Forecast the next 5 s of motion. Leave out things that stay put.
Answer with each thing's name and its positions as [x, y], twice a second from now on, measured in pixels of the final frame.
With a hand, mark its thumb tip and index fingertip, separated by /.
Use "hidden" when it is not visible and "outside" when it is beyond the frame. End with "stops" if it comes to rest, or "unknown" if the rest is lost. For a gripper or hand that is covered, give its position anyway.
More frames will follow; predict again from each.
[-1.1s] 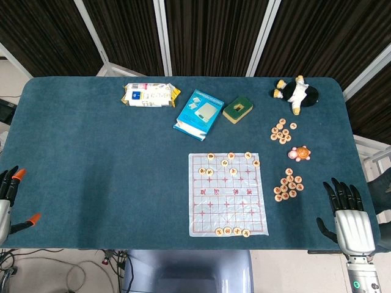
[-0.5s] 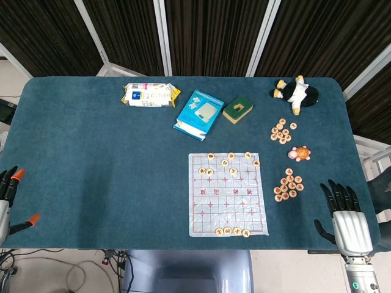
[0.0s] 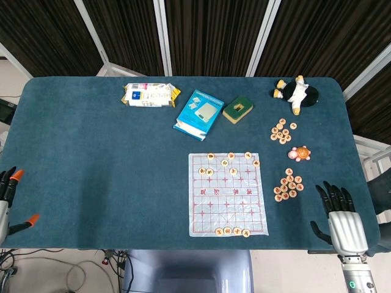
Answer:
right robot hand: [312, 222]/[316, 186] [293, 198]/[295, 164] [255, 177]/[256, 150] [238, 173]/[238, 152] [235, 176]/[235, 159] [236, 177]/[236, 162] [236, 178]/[236, 166] [234, 177]/[235, 167] stops

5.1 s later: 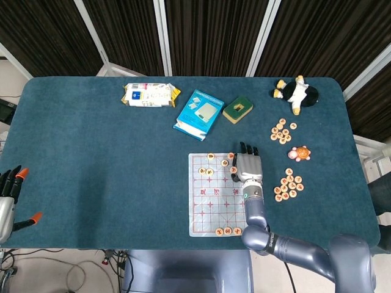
round wooden Chinese chess piece: [233, 170] [236, 168] [238, 168] [241, 169] [244, 170] [245, 170] stops
left robot hand: [42, 213]/[27, 169] [41, 213]/[27, 169] [40, 213]/[27, 169] [41, 213]/[27, 169] [42, 213]/[27, 169] [42, 213]/[28, 169] [42, 214]/[29, 169] [42, 214]/[29, 169] [42, 213]/[28, 169] [39, 213]/[25, 169] [35, 211]/[19, 167]
right robot hand: [233, 175]/[234, 165] [235, 173]/[236, 163] [237, 173]/[238, 163] [240, 174]/[241, 164] [243, 175]/[244, 165] [244, 175]/[246, 165] [246, 175]/[247, 165] [247, 176]/[248, 165] [245, 175]/[247, 161] [253, 175]/[255, 153] [291, 191]/[295, 153]

